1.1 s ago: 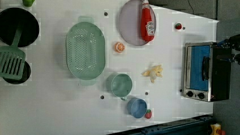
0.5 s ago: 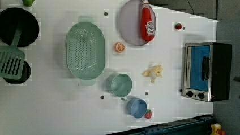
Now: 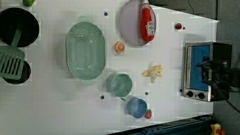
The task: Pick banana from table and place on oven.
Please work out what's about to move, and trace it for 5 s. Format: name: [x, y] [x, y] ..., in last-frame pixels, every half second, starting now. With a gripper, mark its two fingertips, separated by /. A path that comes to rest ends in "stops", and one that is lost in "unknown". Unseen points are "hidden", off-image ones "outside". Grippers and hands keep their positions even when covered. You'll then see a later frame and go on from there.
peeled toy banana: [153, 73] [153, 73] [153, 73] [155, 72] [163, 70] [194, 63] [230, 58] [237, 65] [234, 73] [227, 71] [225, 70]
robot gripper: [195, 66]/[201, 81] [164, 69]/[172, 82] [152, 67]/[159, 78] [150, 72]/[156, 78] [157, 72]/[162, 76] [187, 65]/[188, 70] [225, 58]/[223, 64] [234, 63]/[234, 69] [229, 73]/[230, 79] [228, 72]/[233, 79] [230, 64]/[234, 73]

